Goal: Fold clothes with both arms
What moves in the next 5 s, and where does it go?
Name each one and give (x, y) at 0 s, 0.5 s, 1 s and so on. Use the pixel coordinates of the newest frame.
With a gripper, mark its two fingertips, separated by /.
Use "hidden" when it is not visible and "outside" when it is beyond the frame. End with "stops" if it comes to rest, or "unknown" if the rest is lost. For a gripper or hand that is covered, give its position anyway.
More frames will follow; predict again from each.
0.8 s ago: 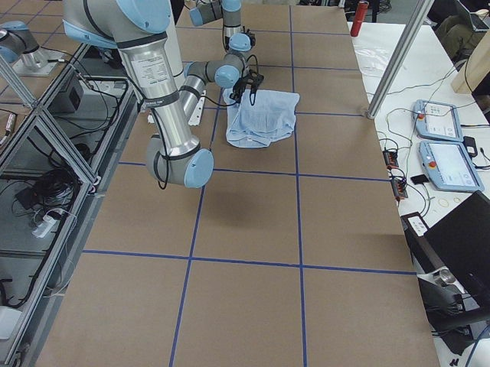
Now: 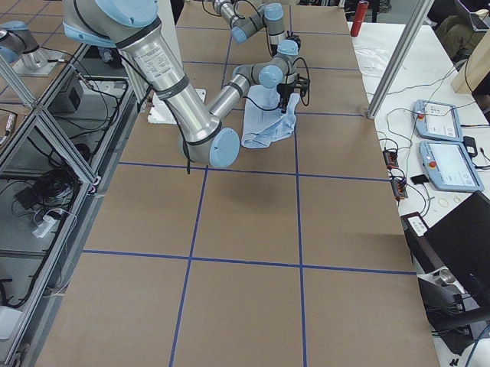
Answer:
robot's left gripper: (283, 80)/(283, 80) (289, 81)/(289, 81) (290, 83)/(290, 83) (291, 76)/(295, 81) (294, 62)/(299, 69) (301, 29)/(301, 37) outside/(299, 4) outside outside stops
robot's right gripper: (283, 113)/(283, 113) (291, 115)/(291, 116) (294, 115)/(293, 117) (300, 108)/(296, 120) (301, 100)/(297, 114) (319, 129)/(322, 144) (322, 180)/(330, 201) (298, 227)/(306, 253) (280, 251)/(285, 279) (280, 243)/(279, 271) (280, 224)/(277, 250)

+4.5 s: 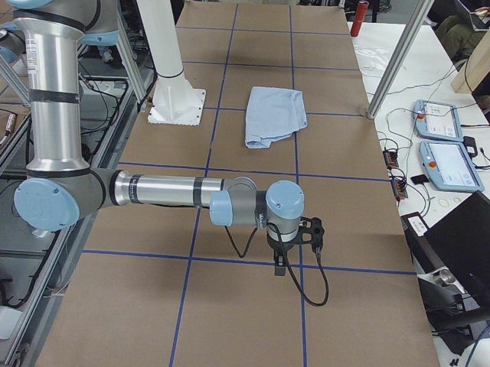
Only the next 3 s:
robot's right gripper: (280, 242)/(279, 270) (280, 223)/(277, 250) (279, 218)/(275, 244) (271, 227)/(266, 253) (269, 231)/(264, 257) stops

